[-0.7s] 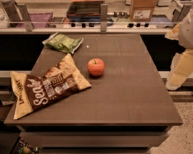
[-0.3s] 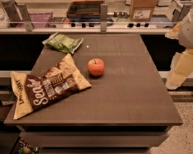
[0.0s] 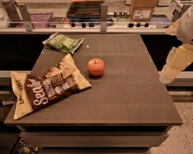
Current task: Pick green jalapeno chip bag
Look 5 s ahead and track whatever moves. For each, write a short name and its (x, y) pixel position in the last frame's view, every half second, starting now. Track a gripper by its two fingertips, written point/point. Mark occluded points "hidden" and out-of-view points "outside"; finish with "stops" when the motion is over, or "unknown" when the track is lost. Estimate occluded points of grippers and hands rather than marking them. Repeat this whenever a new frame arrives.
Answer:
robot gripper with yellow fingers: (164, 81)/(166, 31) (153, 70)/(163, 24) (137, 60)/(154, 18) (120, 53)/(141, 15) (111, 51)/(132, 16) (106, 48)/(127, 15) (100, 43)/(120, 13) (93, 41)/(111, 13) (85, 41)/(102, 14) (78, 40)/(93, 15) (72, 39)/(87, 17)

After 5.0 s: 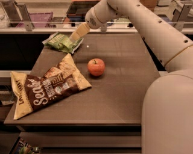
green jalapeno chip bag: (63, 43) (63, 43) (63, 43) (61, 43) (58, 44) (55, 44) (55, 44) (56, 42) (57, 41) (59, 38) (61, 31)
robot gripper with yellow fingers: (72, 39)/(87, 17) (71, 40)/(86, 18) (67, 45)/(81, 23) (64, 50)/(77, 30) (63, 51)/(74, 34) (63, 52)/(71, 38) (63, 51)/(66, 43) (64, 49)/(67, 41) (65, 47)/(68, 40) (67, 44)/(69, 38) (69, 38)/(72, 31)

